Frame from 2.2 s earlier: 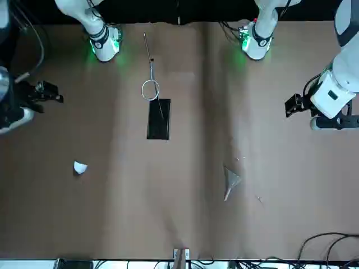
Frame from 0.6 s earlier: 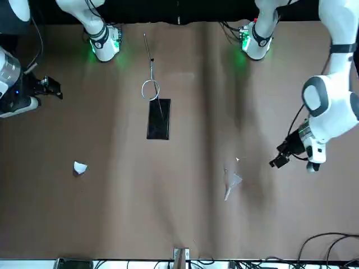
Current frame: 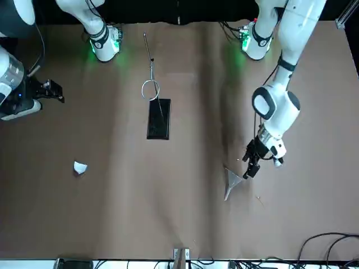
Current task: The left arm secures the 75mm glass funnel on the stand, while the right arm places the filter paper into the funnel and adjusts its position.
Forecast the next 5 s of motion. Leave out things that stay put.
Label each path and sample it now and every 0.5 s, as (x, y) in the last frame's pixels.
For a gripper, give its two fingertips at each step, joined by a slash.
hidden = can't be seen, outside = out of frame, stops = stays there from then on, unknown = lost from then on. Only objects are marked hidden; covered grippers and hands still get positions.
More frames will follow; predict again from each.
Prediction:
clear funnel: (232, 180) (232, 180) (232, 180) (232, 180) (231, 181) (230, 184) (229, 187) (229, 190) (231, 193) (236, 184) (240, 172)
left gripper: (64, 99)/(63, 103) (71, 113)/(69, 117) (79, 141)/(75, 143) (78, 149)/(65, 164) (80, 158)/(69, 173) (80, 160)/(70, 174) (80, 161)/(72, 174) (79, 163)/(74, 172) (78, 166)/(76, 170) (77, 167)/(75, 170) (75, 166)/(74, 168)
right gripper: (244, 160)/(245, 178) (240, 164)/(242, 181) (237, 167)/(238, 184) (234, 172)/(235, 187) (233, 176)/(234, 186) (233, 179)/(234, 185) (233, 181)/(234, 184) (234, 183)/(235, 186) (236, 185)/(238, 187) (241, 177)/(243, 180) (246, 167)/(247, 170)

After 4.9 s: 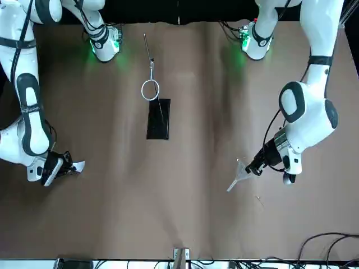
clear funnel: (241, 174) (239, 165) (237, 157) (235, 154) (234, 154) (234, 155) (231, 155) (230, 156) (226, 157) (218, 156) (198, 132)
white filter paper cone: (79, 166) (75, 158) (66, 140) (69, 114) (78, 95) (89, 83) stops
left gripper: (76, 168)/(75, 170) (72, 160)/(71, 162) (62, 142)/(61, 145) (65, 116)/(65, 119) (74, 97)/(74, 100) (85, 85)/(85, 88) stops
right gripper: (246, 169)/(248, 172) (244, 160)/(246, 163) (242, 152)/(243, 155) (240, 150)/(241, 152) (239, 148)/(240, 151) (239, 149)/(240, 152) (235, 149)/(237, 152) (234, 149)/(235, 152) (230, 147)/(232, 150) (221, 143)/(223, 145) (202, 117)/(205, 119)

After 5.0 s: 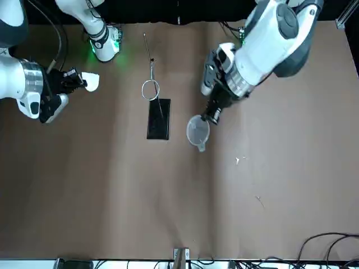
clear funnel: (198, 132) (181, 117) (165, 106) (154, 96) (148, 88) (145, 85) (146, 83) (146, 83) (147, 83) stops
white filter paper cone: (90, 81) (90, 81) (90, 81) (90, 81) (90, 81) (90, 81) (90, 81) (90, 81) (90, 81) (93, 80) (102, 75)
left gripper: (87, 83)/(86, 86) (87, 83)/(86, 86) (87, 83)/(86, 86) (87, 83)/(86, 86) (87, 83)/(86, 86) (87, 83)/(86, 86) (87, 83)/(86, 86) (87, 83)/(86, 86) (87, 83)/(86, 86) (89, 82)/(89, 85) (98, 77)/(98, 80)
right gripper: (202, 117)/(205, 119) (186, 103)/(189, 105) (171, 93)/(174, 95) (161, 84)/(164, 86) (155, 78)/(158, 80) (153, 75)/(155, 77) (153, 73)/(155, 75) (153, 73)/(155, 75) (153, 74)/(156, 76) stops

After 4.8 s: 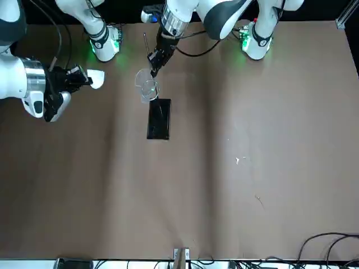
white filter paper cone: (96, 78) (111, 70) (115, 70) (120, 73) (130, 79) (140, 84) (149, 88) stops
left gripper: (93, 80)/(92, 83) (107, 71)/(107, 75) (112, 72)/(111, 75) (117, 74)/(117, 78) (127, 81)/(126, 84) (137, 86)/(136, 89) (143, 88)/(142, 91) (143, 88)/(142, 92) (115, 95)/(114, 99) (80, 105)/(80, 109) (70, 105)/(70, 110)
right gripper: (152, 75)/(155, 77) (153, 78)/(156, 80) (154, 80)/(157, 81) (154, 83)/(157, 85) (155, 89)/(158, 91) (160, 98)/(164, 100) (185, 116)/(188, 117) (223, 126)/(226, 128) (244, 120)/(247, 123) (260, 110)/(263, 115) (274, 116)/(277, 120)

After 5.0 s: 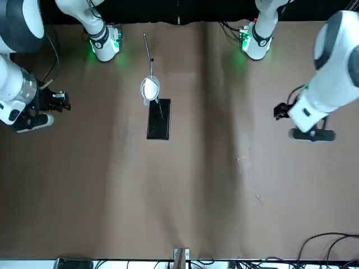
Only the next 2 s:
left gripper: (70, 105)/(70, 110) (74, 100)/(73, 104) (67, 98)/(67, 102) (68, 96)/(67, 101) (71, 95)/(71, 100)
right gripper: (274, 116)/(277, 120) (292, 114)/(294, 118) (299, 110)/(301, 114) (299, 108)/(301, 113) (305, 98)/(306, 103)

